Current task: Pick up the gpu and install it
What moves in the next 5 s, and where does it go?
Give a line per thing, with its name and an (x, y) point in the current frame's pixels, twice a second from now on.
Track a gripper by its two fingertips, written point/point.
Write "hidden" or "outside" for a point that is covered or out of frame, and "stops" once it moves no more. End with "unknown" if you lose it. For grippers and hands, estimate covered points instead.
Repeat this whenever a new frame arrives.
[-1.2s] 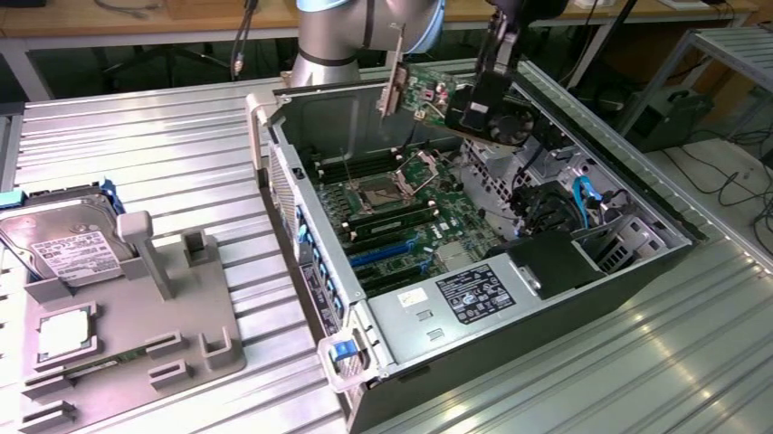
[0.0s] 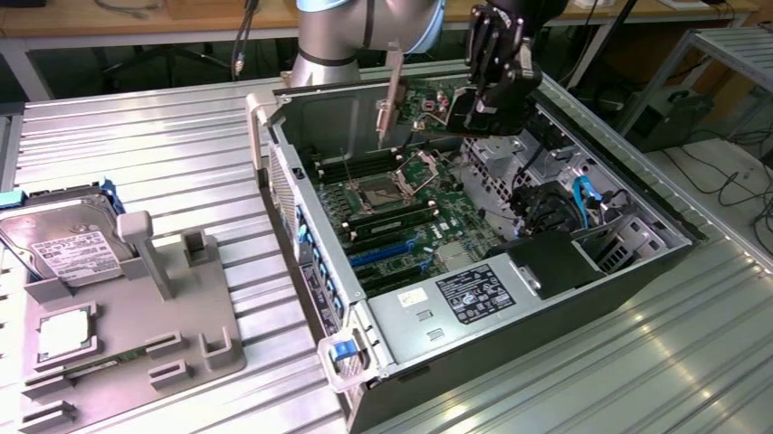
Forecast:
graphics card: (449, 105) (448, 109) (446, 114) (445, 119) (444, 123) (437, 134) (429, 146) (420, 157) (413, 166) (410, 175) (408, 182)
gripper: (471, 114)/(475, 125) (470, 114)/(476, 125) (469, 114)/(476, 125) (471, 115)/(477, 125) (466, 123)/(473, 134) (462, 131)/(470, 142) (449, 140)/(456, 151) (437, 155)/(444, 166) (433, 167)/(440, 178) (429, 175)/(436, 186) (426, 182)/(433, 193)

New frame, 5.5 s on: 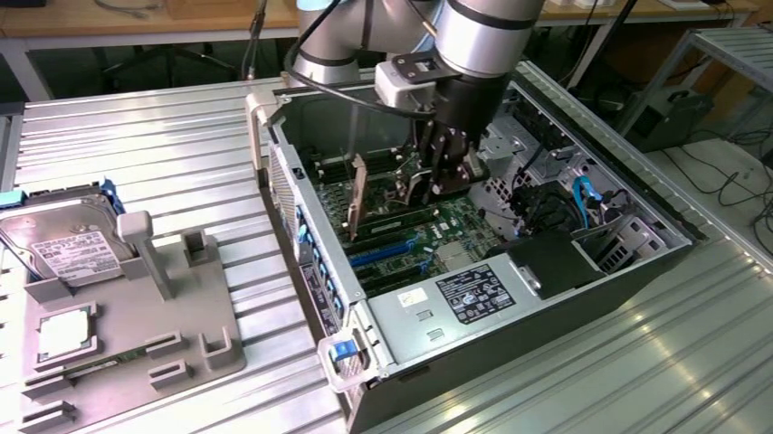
graphics card: (406, 188) (403, 196) (399, 204) (394, 213) (390, 221) (385, 229) (382, 234) (379, 237) stops
gripper: (424, 188)/(431, 199) (421, 195)/(428, 206) (417, 201)/(424, 211) (413, 210)/(419, 221) (406, 220)/(412, 230) (402, 225)/(408, 236) (396, 234)/(401, 244) (392, 235)/(398, 245) stops

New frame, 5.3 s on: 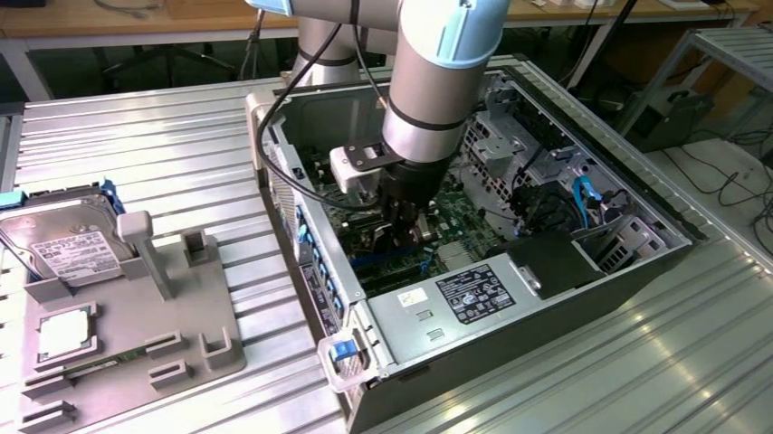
gripper: (389, 237)/(394, 247) (389, 237)/(394, 248) (388, 239)/(393, 250) (386, 242)/(391, 253) (386, 243)/(391, 253) (385, 238)/(393, 253) (390, 224)/(399, 239) (394, 213)/(402, 229) (396, 218)/(400, 224) stops

